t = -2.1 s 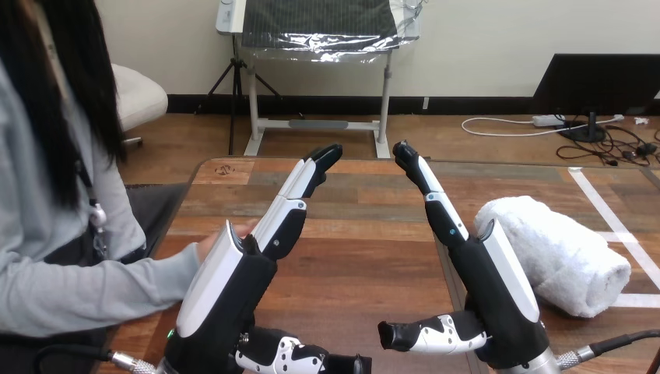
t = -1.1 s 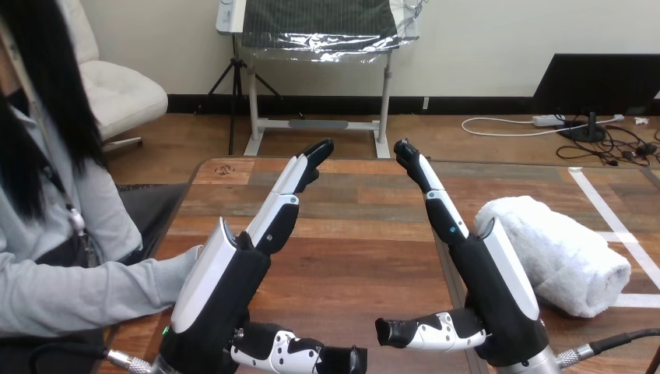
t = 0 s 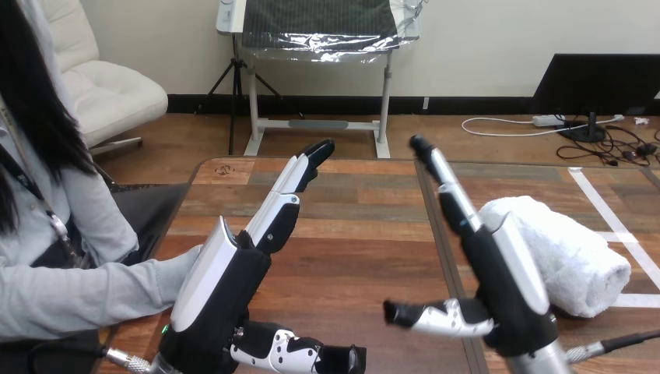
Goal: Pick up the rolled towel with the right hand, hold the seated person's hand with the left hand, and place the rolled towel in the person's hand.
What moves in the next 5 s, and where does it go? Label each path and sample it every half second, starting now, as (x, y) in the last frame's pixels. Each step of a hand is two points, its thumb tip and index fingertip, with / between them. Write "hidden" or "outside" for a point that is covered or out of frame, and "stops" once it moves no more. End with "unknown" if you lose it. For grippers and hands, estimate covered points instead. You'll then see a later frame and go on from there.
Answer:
right robot hand: (386, 311)/(415, 138) (418, 260)/(460, 103) (449, 206)/(502, 67) (480, 151)/(543, 31) (494, 128)/(562, 29) (499, 121)/(566, 33) (493, 132)/(562, 57) (489, 160)/(555, 98) (493, 192)/(555, 144) (493, 216)/(550, 179) (488, 226)/(545, 193)

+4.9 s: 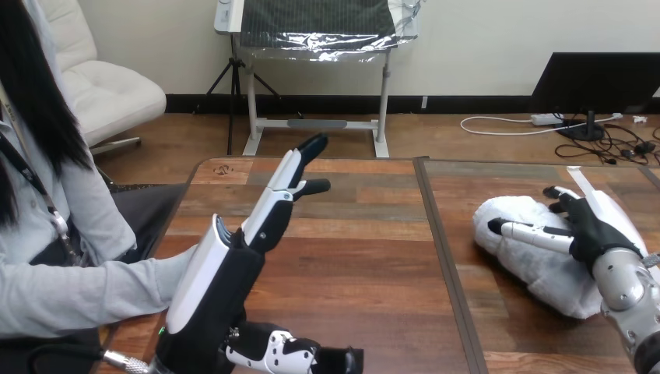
rolled white towel: (551, 256) (549, 256) (546, 258) (541, 260) (534, 263) (529, 263) (525, 263) (518, 260) (507, 253) (493, 240) (477, 224)
left robot hand: (362, 362)/(326, 135) (358, 360)/(319, 132) (356, 362)/(314, 128) (355, 365)/(315, 127) (354, 367)/(316, 128) (353, 368)/(316, 129) (351, 369)/(316, 130) (350, 369)/(315, 131) (349, 367)/(313, 130) (348, 363)/(316, 139) (350, 360)/(331, 164)
right robot hand: (489, 224)/(546, 191) (486, 232)/(541, 198) (483, 238)/(540, 203) (483, 245)/(536, 208) (483, 254)/(532, 215) (484, 260)/(529, 217) (484, 262)/(526, 216) (480, 259)/(524, 214) (470, 247)/(519, 207) (459, 232)/(510, 197) (446, 216)/(498, 185)

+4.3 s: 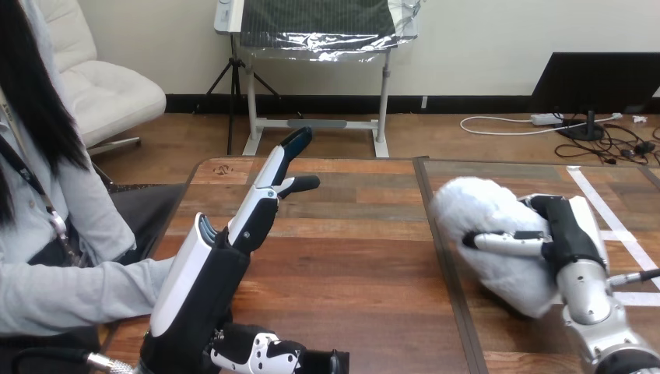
rolled white towel: (499, 246) (484, 230) (468, 215) (455, 199) (450, 190) (441, 185) (442, 188) (442, 193) (442, 191) (444, 188) (446, 186)
left robot hand: (348, 365)/(310, 129) (349, 361)/(325, 154) (350, 358)/(340, 179) (350, 352)/(348, 199) (336, 339)/(333, 192) (323, 331)/(315, 179) (300, 313)/(283, 164) (285, 303)/(272, 156) (274, 300)/(268, 159) (263, 313)/(263, 183) (252, 326)/(257, 207)
right robot hand: (464, 239)/(515, 202) (451, 223)/(503, 190) (438, 207)/(491, 177) (426, 191)/(481, 164) (423, 184)/(477, 155) (416, 181)/(472, 150) (417, 185)/(472, 152) (418, 190)/(473, 156) (419, 188)/(474, 154) (420, 186)/(476, 152) (421, 184)/(478, 149)
person's hand: (237, 247)/(237, 264) (239, 248)/(238, 265) (241, 248)/(239, 265) (243, 249)/(240, 266) (253, 251)/(245, 266) (251, 247)/(247, 262) (272, 246)/(265, 263) (284, 253)/(273, 268) (288, 262)/(275, 272) (288, 266)/(276, 274) (289, 270)/(277, 276)

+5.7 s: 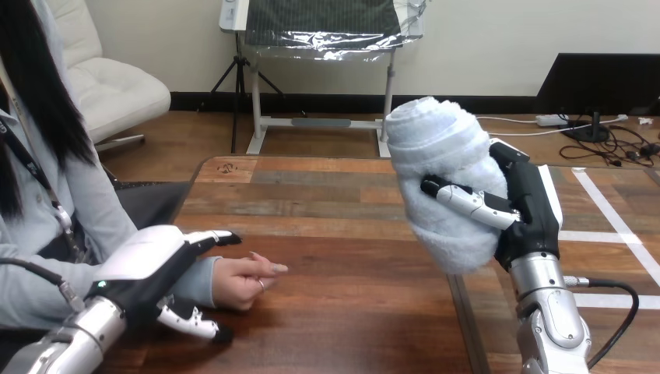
rolled white towel: (447, 184) (448, 179) (452, 180) (456, 183) (459, 179) (460, 174) (456, 174) (453, 177) (440, 197) (425, 226) (410, 253)
left robot hand: (230, 337)/(240, 240) (224, 324)/(230, 235) (220, 315)/(222, 232) (218, 313)/(213, 238) (218, 311)/(209, 248) (216, 308)/(205, 251) (215, 307)/(204, 252) (216, 308)/(204, 252) (219, 311)/(208, 254) (220, 317)/(212, 257) (225, 321)/(219, 259)
right robot hand: (422, 183)/(480, 149) (423, 179)/(482, 142) (427, 181)/(486, 144) (431, 184)/(491, 146) (433, 181)/(495, 143) (433, 176)/(496, 137) (429, 176)/(492, 137) (426, 179)/(489, 138) (416, 197)/(474, 158) (399, 224)/(455, 183) (385, 249)/(434, 208)
person's hand: (287, 269)/(276, 275) (287, 270)/(276, 276) (288, 266)/(277, 273) (288, 264)/(277, 272) (288, 266)/(277, 273) (291, 266)/(280, 272) (294, 264)/(283, 271) (296, 262)/(286, 271) (299, 268)/(291, 277) (301, 273)/(300, 283) (304, 276)/(312, 289)

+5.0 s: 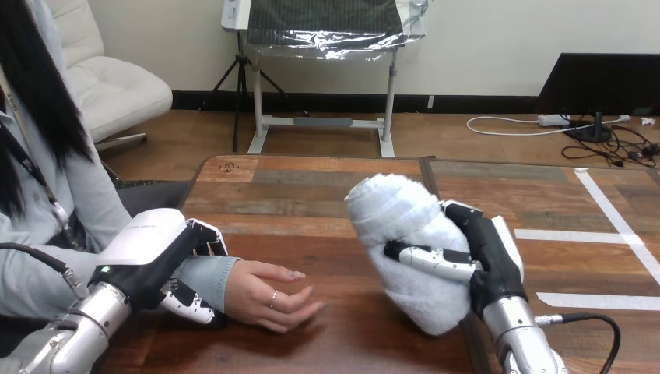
rolled white towel: (410, 253) (403, 248) (395, 251) (382, 256) (368, 262) (353, 271) (350, 280) (354, 289) (359, 299) (361, 299) (367, 294)
left robot hand: (225, 321)/(219, 259) (230, 317)/(225, 255) (237, 309)/(232, 246) (245, 299)/(239, 235) (250, 294)/(242, 230) (253, 293)/(245, 228) (256, 294)/(247, 229) (257, 296)/(250, 231) (259, 299)/(253, 233) (262, 301)/(256, 236) (265, 300)/(259, 235)
right robot hand: (385, 249)/(434, 208) (376, 245)/(424, 202) (366, 250)/(412, 204) (353, 257)/(396, 207) (339, 267)/(378, 211) (322, 280)/(360, 217) (318, 291)/(356, 225) (321, 300)/(362, 234) (325, 309)/(367, 243) (327, 310)/(368, 243) (333, 306)/(373, 233)
person's hand: (304, 276)/(312, 289) (309, 270)/(324, 298) (308, 246)/(338, 289) (303, 218)/(346, 267) (302, 197)/(347, 248) (301, 185)/(350, 233) (305, 190)/(349, 230) (311, 206)/(347, 235) (318, 222)/(344, 240) (322, 198)/(336, 241) (319, 218)/(333, 233)

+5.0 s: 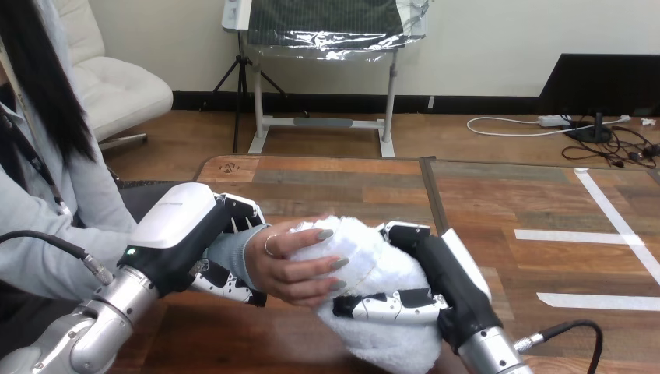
rolled white towel: (367, 294) (366, 289) (364, 283) (363, 278) (361, 274) (360, 271) (358, 270) (356, 267) (350, 263) (340, 261) (334, 259)
left robot hand: (265, 300)/(259, 235) (267, 298)/(262, 232) (269, 297)/(265, 229) (271, 295)/(268, 227) (272, 295)/(271, 225) (274, 294)/(274, 222) (275, 294)/(278, 218) (278, 287)/(287, 200) (286, 283)/(289, 180) (294, 282)/(285, 162) (299, 281)/(283, 152)
right robot hand: (333, 306)/(373, 233) (333, 302)/(372, 227) (332, 298)/(371, 220) (332, 294)/(370, 214) (331, 289)/(368, 210) (330, 286)/(365, 206) (328, 287)/(360, 204) (329, 278)/(352, 189) (334, 264)/(350, 175) (342, 251)/(354, 169) (348, 243)/(356, 165)
person's hand: (319, 218)/(333, 233) (313, 215)/(328, 228) (308, 213)/(322, 223) (303, 210)/(318, 218) (303, 206)/(317, 213) (302, 203)/(316, 209) (300, 200)/(314, 207) (296, 191)/(313, 196) (290, 185)/(308, 188) (283, 184)/(300, 185) (278, 183)/(296, 183)

